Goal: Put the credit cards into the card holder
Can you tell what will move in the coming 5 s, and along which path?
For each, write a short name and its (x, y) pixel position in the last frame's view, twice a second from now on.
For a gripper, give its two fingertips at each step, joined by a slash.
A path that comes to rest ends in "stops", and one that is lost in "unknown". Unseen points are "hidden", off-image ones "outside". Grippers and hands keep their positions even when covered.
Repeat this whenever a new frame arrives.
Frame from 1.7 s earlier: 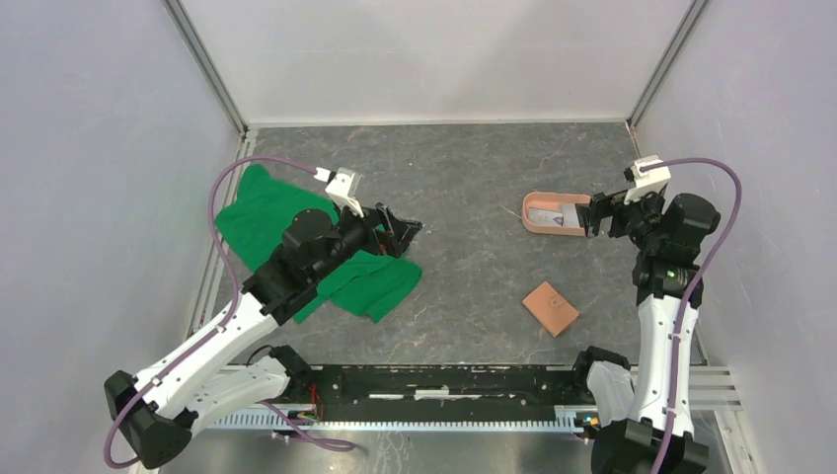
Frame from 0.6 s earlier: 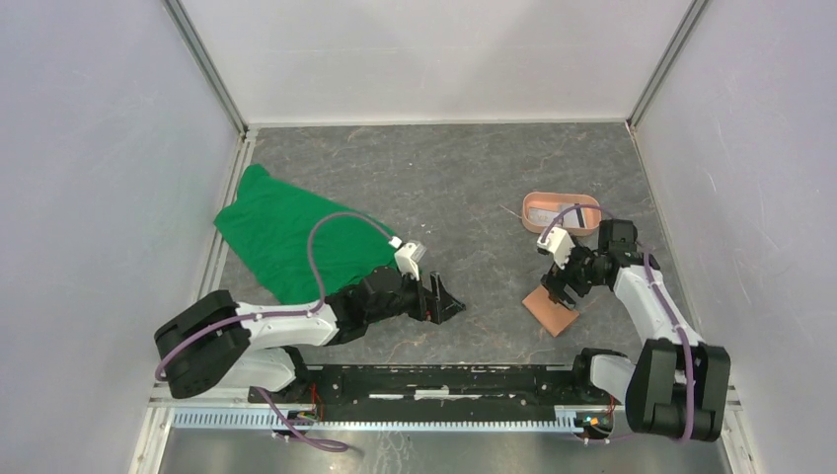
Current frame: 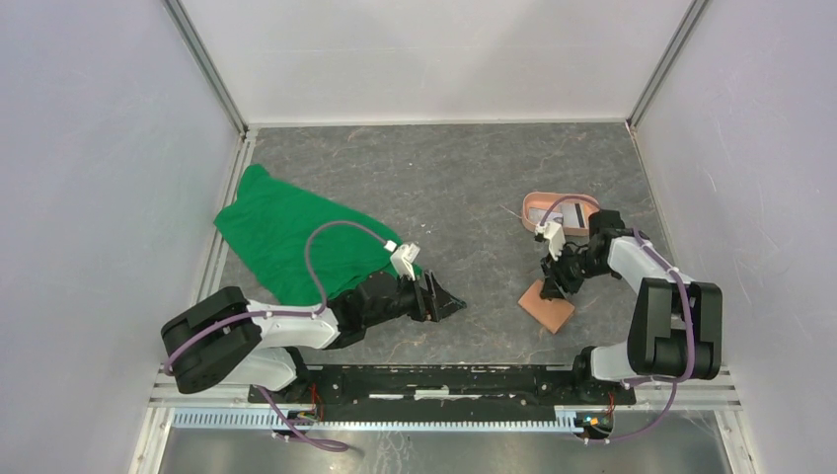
tan leather card holder: (547, 306) (520, 290) (493, 274) (487, 274) (485, 277) (484, 280) (482, 282) stops
robot's left gripper: (446, 301)/(464, 303) (452, 301)/(469, 302) (459, 296)/(475, 294) (457, 283)/(470, 284) (477, 272)/(484, 280) (475, 276)/(477, 278) (468, 282)/(470, 280) (472, 278)/(475, 276) (471, 283)/(474, 280) stops
robot's right gripper: (540, 294)/(544, 287) (516, 265)/(516, 265) (492, 262)/(492, 262) (491, 255)/(491, 255) (490, 262)/(490, 262) (490, 263)/(490, 259) (490, 277)/(498, 251) (482, 281)/(489, 260) (478, 284)/(484, 266) (482, 274)/(482, 274) (501, 264)/(501, 264)

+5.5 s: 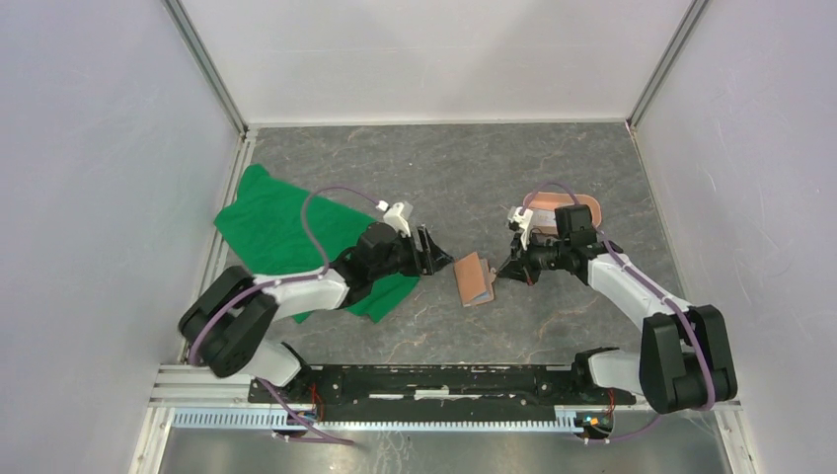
tan leather card holder: (475, 279) (455, 283) (462, 281) (469, 279) (473, 280) (467, 282) (463, 288) (463, 296) stops
robot's left gripper: (433, 260)/(452, 259) (425, 270)/(446, 269) (419, 263)/(436, 262) (449, 272)/(473, 278) (460, 263)/(494, 271) (455, 275)/(461, 276) (422, 288)/(422, 288) (443, 299)/(443, 299) stops
robot's right gripper: (496, 273)/(496, 273) (486, 270)/(486, 270) (504, 275)/(506, 271) (497, 267)/(497, 267) (490, 277)/(490, 277) (491, 277)/(491, 277) (480, 284)/(481, 283) (471, 277)/(471, 277) (483, 288)/(483, 288) (474, 295)/(474, 295) (463, 279)/(463, 279)

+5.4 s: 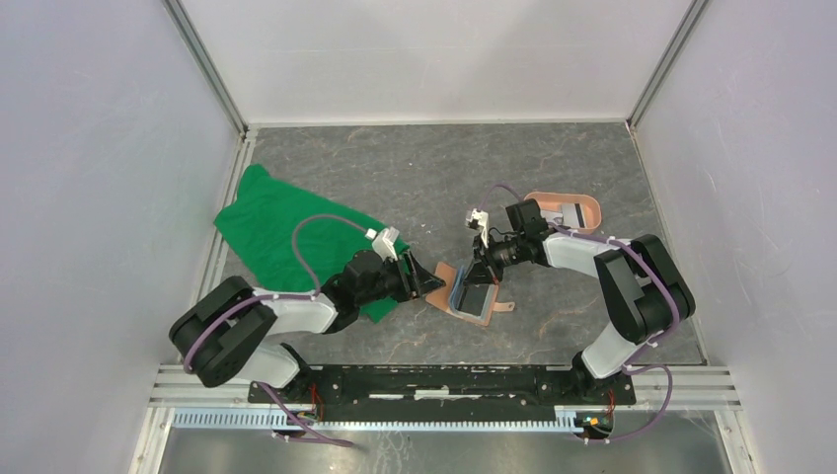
tan leather card holder: (463, 295) (463, 295) (463, 295) (463, 295) (463, 295) (463, 295) (470, 300) (476, 310) (480, 318) stops
robot's left gripper: (430, 286)/(444, 283) (436, 280)/(451, 281) (443, 283)/(455, 284) (444, 289)/(453, 291) (444, 291)/(451, 292) (447, 292)/(454, 293) (446, 292)/(456, 294) (444, 294)/(455, 296) (449, 291)/(460, 294) (447, 294)/(458, 300) (436, 296)/(453, 309)
robot's right gripper: (462, 283)/(462, 282) (462, 282)/(462, 282) (462, 283)/(462, 283) (462, 284)/(462, 284) (466, 284)/(466, 283) (451, 262)/(452, 261) (456, 276)/(456, 275) (470, 292)/(470, 291) (480, 315)/(480, 314) stops

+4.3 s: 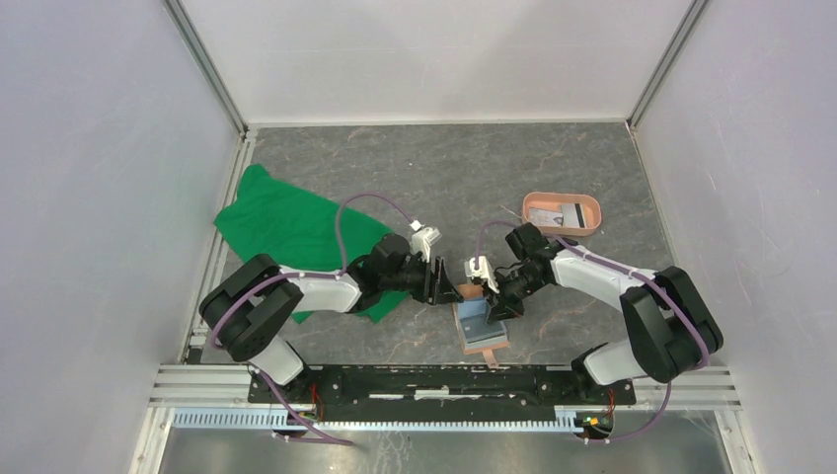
tan leather card holder: (480, 318) (480, 318) (480, 318) (480, 318) (479, 314) (472, 294) stops
robot's left gripper: (451, 295)/(462, 299) (443, 288)/(456, 297) (438, 304)/(455, 316) (454, 300)/(468, 308) (463, 303)/(463, 303) (459, 286)/(459, 286) (450, 289)/(451, 289) (428, 271)/(450, 279) (435, 268)/(447, 274) (465, 289)/(469, 291) (465, 298)/(470, 299)

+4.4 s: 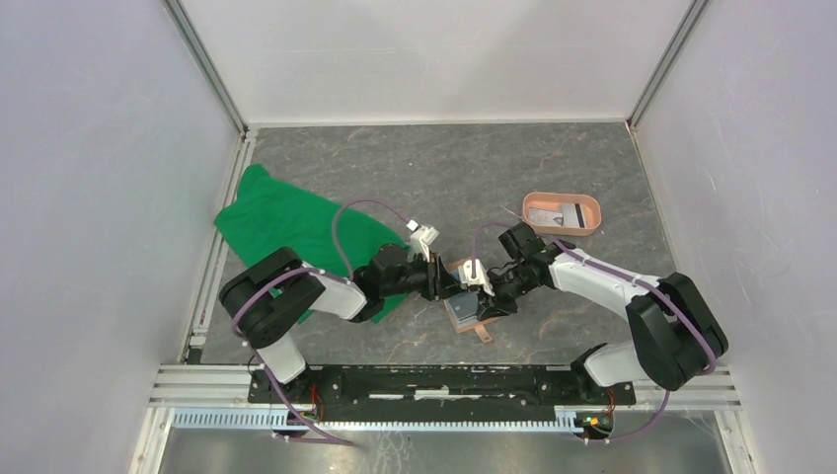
robot's left gripper: (464, 287)/(467, 288) (465, 298)/(470, 300) (463, 296)/(469, 298) (460, 295)/(466, 297) (461, 297)/(467, 300) (465, 290)/(473, 293) (460, 285)/(469, 288) (451, 288)/(459, 291) (455, 272)/(463, 276) (417, 199)/(443, 208) (399, 206)/(427, 216)
robot's right gripper: (477, 318)/(476, 314) (482, 325)/(481, 322) (488, 324)/(488, 323) (490, 319)/(489, 319) (494, 290)/(494, 289) (496, 278)/(496, 274) (479, 297)/(479, 296) (484, 303)/(484, 301) (498, 279)/(498, 275) (552, 193)/(567, 180) (559, 197)/(583, 190)

